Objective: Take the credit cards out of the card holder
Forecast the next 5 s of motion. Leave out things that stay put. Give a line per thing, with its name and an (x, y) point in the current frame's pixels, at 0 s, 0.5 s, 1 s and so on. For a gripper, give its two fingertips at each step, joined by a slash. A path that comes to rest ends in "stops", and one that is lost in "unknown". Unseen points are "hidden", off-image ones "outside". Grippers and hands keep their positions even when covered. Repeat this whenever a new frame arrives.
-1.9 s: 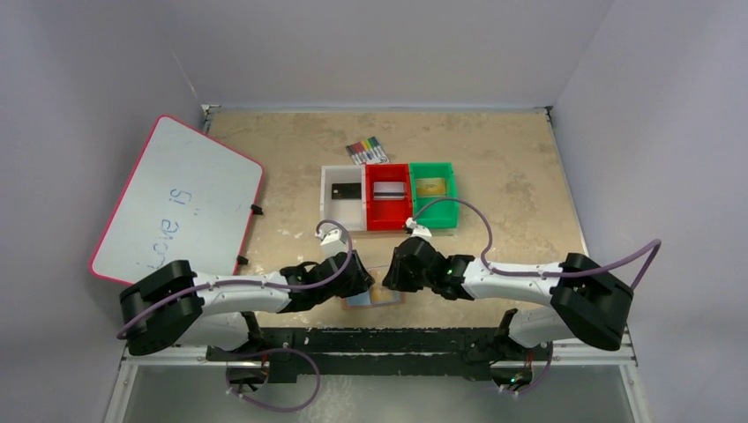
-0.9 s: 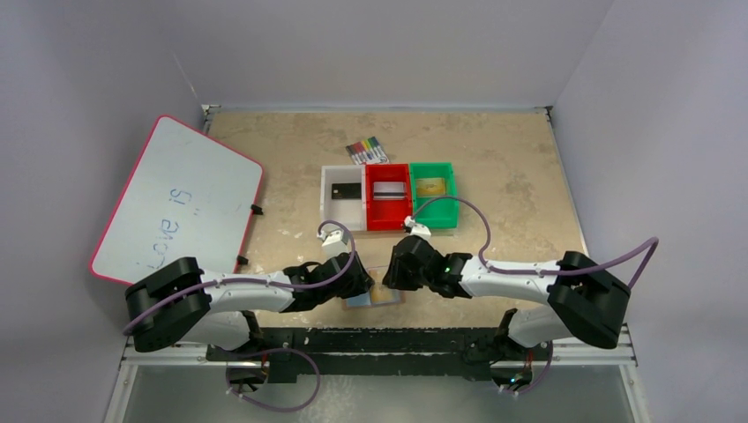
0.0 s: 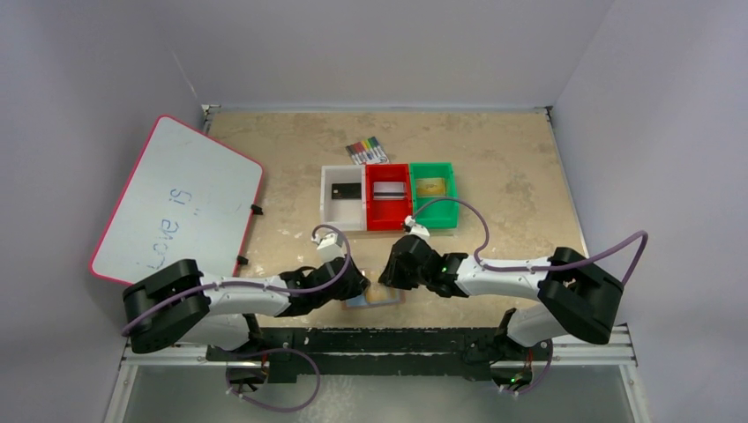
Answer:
robot's right gripper: (380, 280)/(385, 280) (380, 280)/(384, 281) (379, 280)/(384, 281) (380, 279)/(385, 280) (369, 284)/(370, 284) (370, 284)/(373, 284) (367, 285)/(369, 285) (377, 284)/(383, 285) (374, 283)/(380, 284) stops

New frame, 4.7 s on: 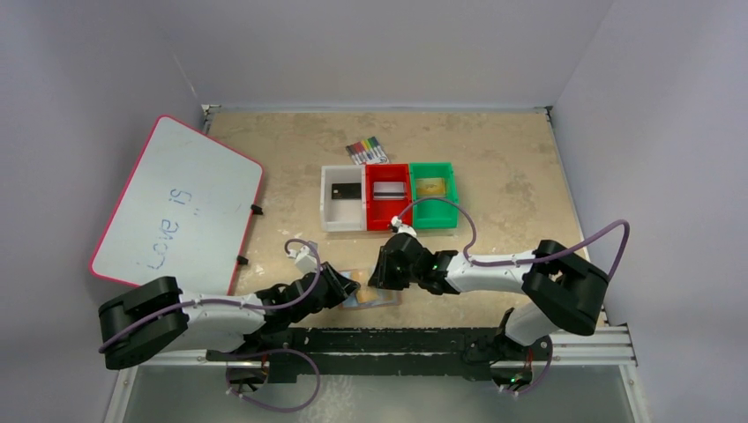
gold credit card: (366, 287) (362, 287) (358, 287) (358, 287) (359, 287) (355, 282) (352, 269) (357, 265) (364, 260) (369, 257) (372, 257)
robot's left gripper: (355, 285)/(358, 283) (356, 284)/(356, 284) (348, 286)/(348, 286) (349, 285)/(351, 284) (354, 282)/(355, 282) (345, 279)/(346, 279) (347, 265)/(347, 265) (349, 257)/(350, 257) (359, 253)/(360, 253) (363, 254)/(364, 254) (365, 253)/(366, 253)
robot's right gripper: (371, 282)/(376, 283) (371, 282)/(377, 282) (371, 282)/(377, 282) (372, 281)/(377, 281) (370, 280)/(375, 281) (375, 280)/(380, 280) (382, 258)/(399, 259) (390, 240)/(414, 242) (376, 252)/(388, 249) (378, 253)/(382, 250) (378, 256)/(380, 254)

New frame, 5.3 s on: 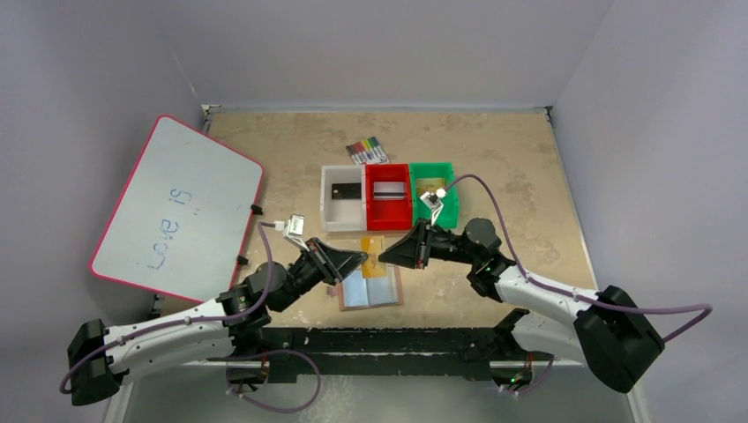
gold credit card: (373, 257) (375, 257) (378, 241) (411, 200) hidden hidden hidden hidden hidden hidden hidden
robot's left gripper: (366, 253)/(366, 253) (368, 254)/(368, 254) (362, 254)/(368, 254) (347, 258)/(358, 257) (351, 270)/(363, 269) (346, 269)/(358, 268) stops
robot's right gripper: (378, 256)/(379, 255) (379, 255)/(379, 254) (379, 254)/(379, 254) (415, 200)/(415, 200) (436, 193)/(436, 193) (437, 185)/(437, 185) (434, 183)/(434, 183) (432, 183)/(432, 183) (431, 179)/(431, 179) stops

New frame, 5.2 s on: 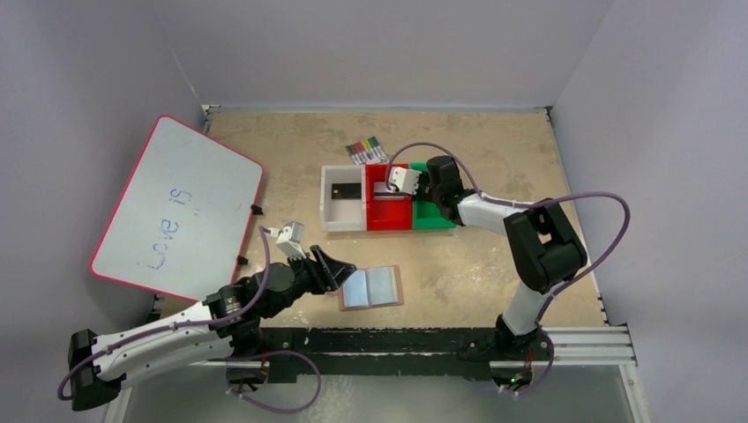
robot's left gripper: (342, 267)/(354, 266) (342, 268)/(355, 267) (342, 268)/(354, 267) (342, 269)/(355, 268) (341, 275)/(356, 273) (332, 276)/(348, 274) (332, 279)/(348, 277) (335, 286)/(348, 284) stops
robot's right gripper: (428, 183)/(430, 178) (429, 185)/(431, 179) (429, 188)/(432, 181) (430, 157)/(444, 145) (407, 222)/(422, 220) (381, 276)/(393, 275) (379, 286)/(391, 287) (375, 283)/(386, 283) (355, 281)/(366, 281) (356, 276)/(371, 276) (377, 288)/(393, 289)

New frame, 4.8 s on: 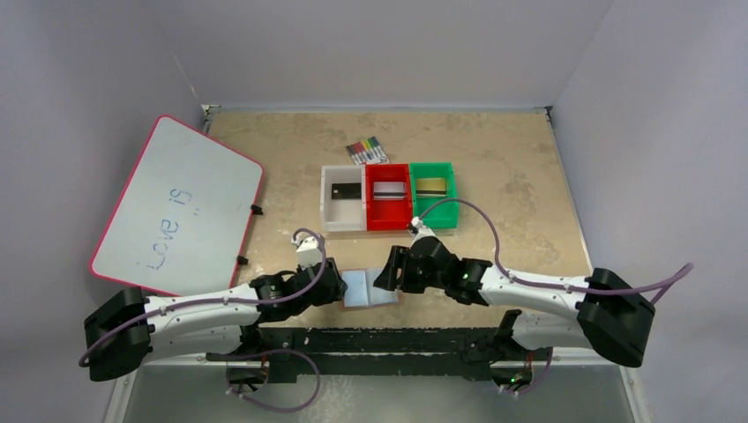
robot's left gripper: (333, 286)/(345, 284) (334, 288)/(346, 287) (335, 289)/(344, 288) (335, 289)/(344, 288) (336, 289)/(343, 288) (326, 279)/(337, 277) (345, 273)/(355, 270) (346, 284)/(355, 280) (349, 285)/(356, 282) (354, 286)/(360, 282) (355, 282)/(356, 282)
robot's right gripper: (375, 283)/(391, 284) (375, 287)/(389, 288) (373, 286)/(388, 287) (369, 287)/(383, 288) (360, 286)/(374, 286) stops

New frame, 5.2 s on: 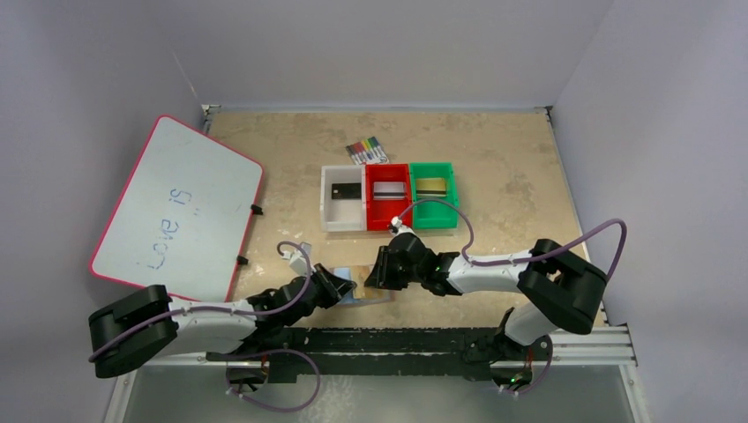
gold credit card: (363, 283) (356, 283) (356, 283) (356, 283) (350, 282) (346, 275) (353, 261) (359, 255) (364, 248) (370, 242) (375, 237)
robot's left gripper: (354, 282)/(355, 282) (348, 285)/(348, 284) (347, 283)/(348, 283) (349, 284)/(349, 283) (342, 281)/(343, 281) (339, 274)/(340, 274) (346, 261)/(346, 261) (354, 250)/(355, 250) (360, 248)/(360, 248) (360, 246)/(361, 246) (343, 248)/(355, 246)
robot's right gripper: (366, 284)/(372, 284) (367, 283)/(372, 283) (376, 278)/(382, 278) (363, 281)/(369, 281) (364, 280)/(370, 281) (360, 274)/(382, 274) (379, 245)/(405, 248) (378, 239)/(388, 235) (370, 247)/(372, 243) (373, 242)/(373, 242) (383, 229)/(383, 229)

